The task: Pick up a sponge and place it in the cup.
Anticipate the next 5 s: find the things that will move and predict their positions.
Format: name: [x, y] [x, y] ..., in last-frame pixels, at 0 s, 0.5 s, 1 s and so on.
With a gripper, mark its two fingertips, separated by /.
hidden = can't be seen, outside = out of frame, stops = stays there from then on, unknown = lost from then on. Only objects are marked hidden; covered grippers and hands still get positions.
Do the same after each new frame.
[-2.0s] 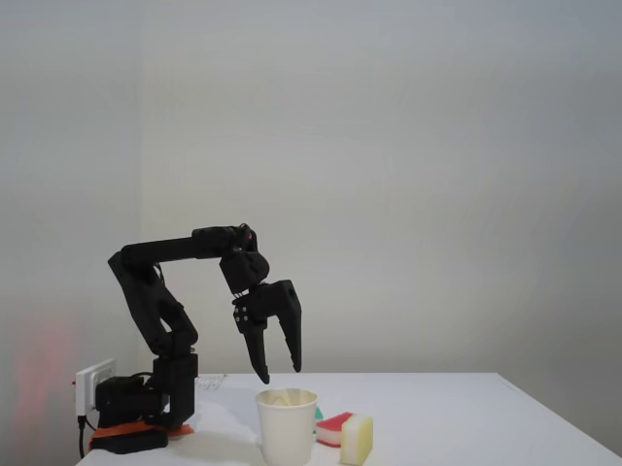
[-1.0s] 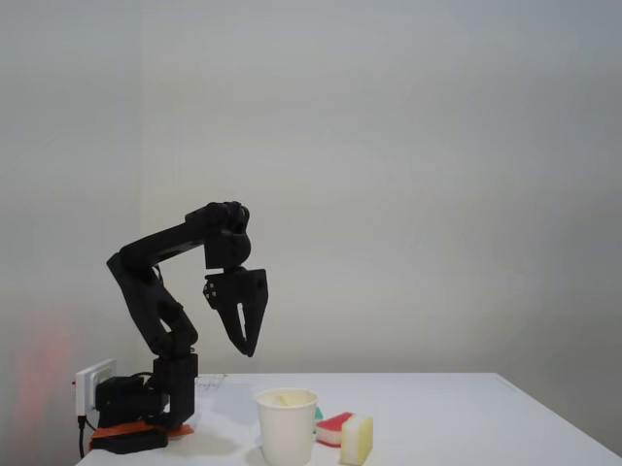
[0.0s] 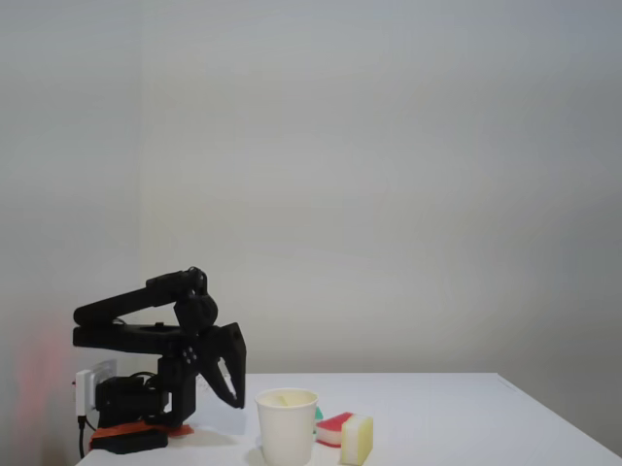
black robot gripper: [236, 408]/[242, 408] [253, 405]/[258, 401] stops

